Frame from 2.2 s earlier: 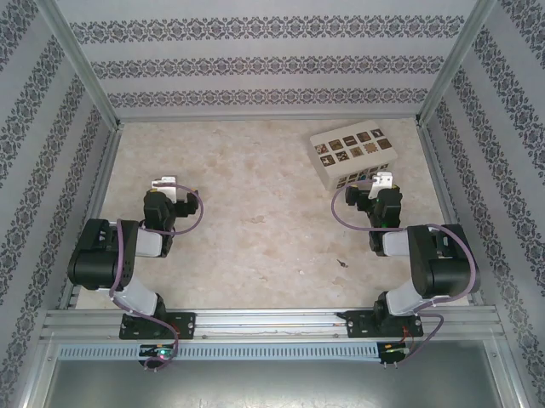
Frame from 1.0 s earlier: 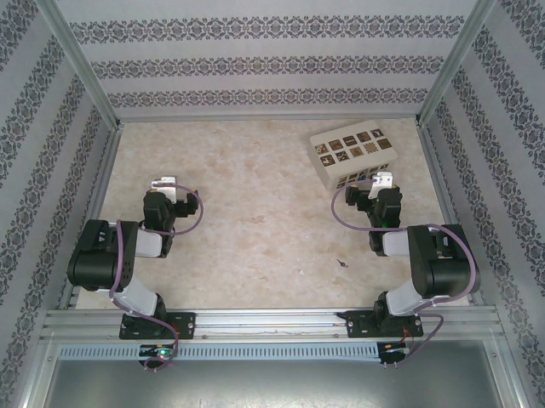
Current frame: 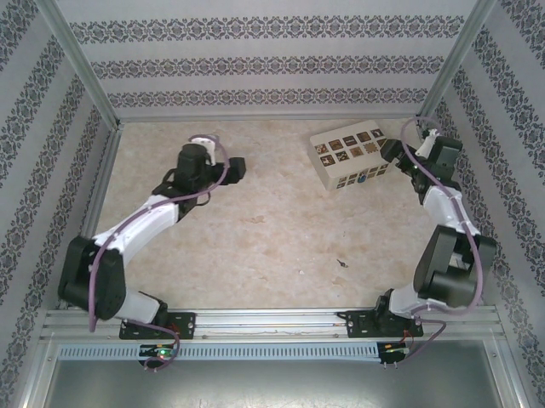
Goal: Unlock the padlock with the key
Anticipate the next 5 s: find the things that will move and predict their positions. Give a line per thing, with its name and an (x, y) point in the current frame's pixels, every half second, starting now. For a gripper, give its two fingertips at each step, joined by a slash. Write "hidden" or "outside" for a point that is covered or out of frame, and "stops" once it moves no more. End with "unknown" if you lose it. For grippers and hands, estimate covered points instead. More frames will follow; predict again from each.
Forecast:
cream box with picture squares: (353, 155) (353, 155) (341, 159) (330, 164) (318, 169) (302, 175) (287, 181) (278, 185) stops
small blue padlock: (362, 178) (362, 178) (350, 183) (338, 189) (324, 194) (305, 201) (285, 208) (273, 212) stops
robot's left gripper: (212, 162)/(240, 162) (274, 167)/(297, 160) (299, 167)/(319, 158) (305, 168)/(325, 159) (280, 183)/(300, 173) (251, 188)/(273, 178) (240, 183)/(261, 173) (232, 170)/(254, 161) (209, 180)/(233, 173) (200, 178)/(226, 172) (199, 179)/(226, 173)
robot's right gripper: (387, 146)/(408, 159) (382, 143)/(399, 160) (378, 140)/(396, 154) (364, 150)/(382, 159) (340, 172)/(357, 177) (310, 194)/(327, 196) (293, 206)/(312, 207) (302, 199)/(329, 200) (331, 229)/(352, 236) (344, 258)/(357, 267) (340, 259)/(350, 268)

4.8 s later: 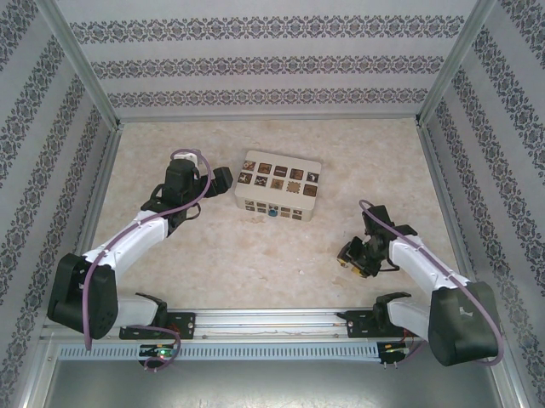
small metal key: (342, 263) (342, 263) (342, 263) (341, 263) (339, 261) (327, 228) (301, 186) (287, 179) (286, 181) (286, 180) (283, 173)
robot's left gripper: (200, 179)/(226, 173) (199, 179)/(226, 173) (199, 179)/(225, 173) (198, 178)/(225, 173) (198, 179)/(225, 173) (198, 168)/(225, 162) (238, 159)/(257, 159) (268, 166)/(281, 166) (281, 172)/(289, 172) (285, 172)/(285, 172) (277, 163)/(277, 163)
robot's right gripper: (342, 260)/(352, 269) (341, 260)/(349, 268) (342, 261)/(348, 268) (340, 261)/(346, 266) (342, 264)/(344, 266) (329, 231)/(329, 231) (303, 187)/(303, 187) (289, 180)/(289, 181) (287, 181)/(288, 181) (287, 181)/(287, 181) (304, 171)/(307, 175)

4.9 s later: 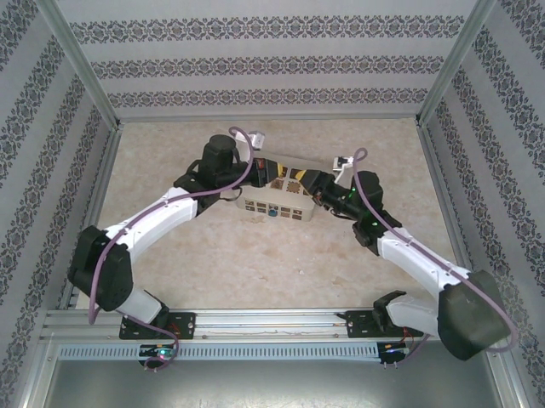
small metal key: (284, 173) (281, 171) (278, 169) (276, 168) (277, 169) (282, 176) (290, 186) (285, 187) (287, 189) (284, 190) (281, 192)
robot's left gripper: (281, 168)/(281, 168) (275, 157)/(275, 157) (277, 158)/(277, 158) (277, 158)/(277, 158) (275, 156)/(276, 157) (243, 151)/(261, 160) (227, 190)/(248, 195) (244, 207)/(259, 208) (253, 209)/(266, 210) (256, 207)/(267, 207) (257, 211)/(268, 211)
robot's right gripper: (297, 175)/(300, 180) (300, 167)/(303, 168) (279, 170)/(282, 169) (274, 169)/(275, 169) (275, 168)/(275, 168) (284, 178)/(284, 178) (293, 189)/(293, 189) (290, 189)/(290, 189) (290, 192)/(291, 193) (285, 195)/(285, 195) (282, 197)/(282, 197)

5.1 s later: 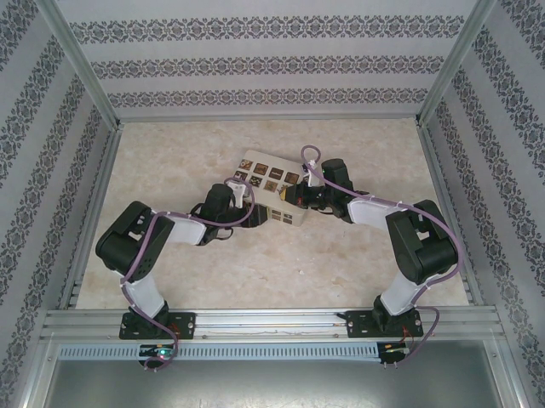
cream box with picture squares: (272, 187) (272, 187) (272, 187) (273, 186) (275, 185) (277, 184) (280, 186) (283, 186) stops
small metal key: (280, 192) (280, 192) (280, 192) (280, 192) (280, 192) (281, 192) (287, 217) (288, 234) (289, 226) (288, 219) (287, 216)
robot's left gripper: (257, 212)/(267, 213) (259, 214)/(268, 214) (261, 214)/(270, 215) (264, 215)/(271, 215) (264, 211)/(271, 211) (265, 210)/(269, 209) (269, 213)/(273, 212) (272, 212)/(275, 210) (274, 208)/(278, 207) stops
robot's right gripper: (282, 197)/(282, 197) (282, 197)/(282, 197) (282, 197)/(282, 197) (282, 197)/(282, 197) (282, 197)/(282, 197) (282, 198)/(282, 198) (291, 213)/(292, 213) (288, 240)/(289, 239) (288, 231)/(288, 231) (286, 222)/(287, 222) (286, 218)/(286, 218)

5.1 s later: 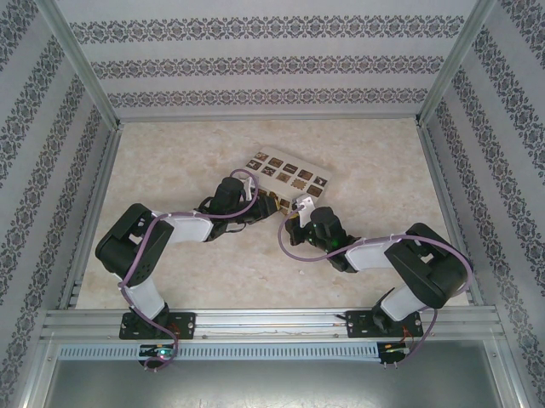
cream box with picture squares: (285, 184) (285, 184) (285, 184) (285, 183) (283, 181) (280, 179) stops
robot's left gripper: (275, 208)/(278, 206) (275, 208)/(278, 206) (275, 208)/(278, 206) (275, 207)/(279, 205) (275, 205)/(279, 204) (274, 203)/(278, 201) (274, 199)/(278, 197) (273, 200)/(277, 198) (274, 206)/(278, 204) (273, 211)/(280, 207) (254, 199)/(264, 195)
robot's right gripper: (286, 217)/(287, 217) (285, 216)/(286, 216) (286, 216)/(286, 216) (286, 214)/(286, 214) (285, 212)/(286, 212) (283, 209)/(283, 209) (279, 203)/(280, 203) (279, 203)/(279, 203) (281, 211)/(281, 211) stops

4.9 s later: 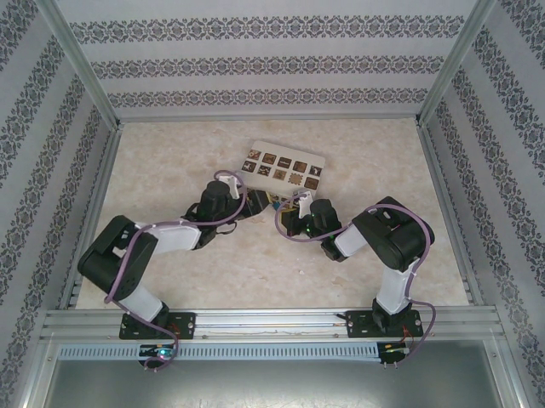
robot's left gripper: (260, 201)/(269, 197) (243, 195)/(253, 191) (246, 203)/(255, 197) (252, 206)/(260, 199) (260, 207)/(267, 199) (265, 205)/(270, 197) (270, 202)/(273, 197) (272, 199)/(273, 197) (271, 201)/(272, 200) (269, 202)/(270, 201) (267, 204)/(267, 203)
robot's right gripper: (281, 213)/(281, 213) (278, 213)/(279, 213) (278, 211)/(278, 211) (276, 209)/(277, 209) (276, 209)/(276, 209) (275, 208)/(276, 208) (275, 207)/(276, 207) (276, 206)/(277, 207) (288, 209)/(293, 211) (290, 211)/(314, 198) (287, 226)/(310, 203)

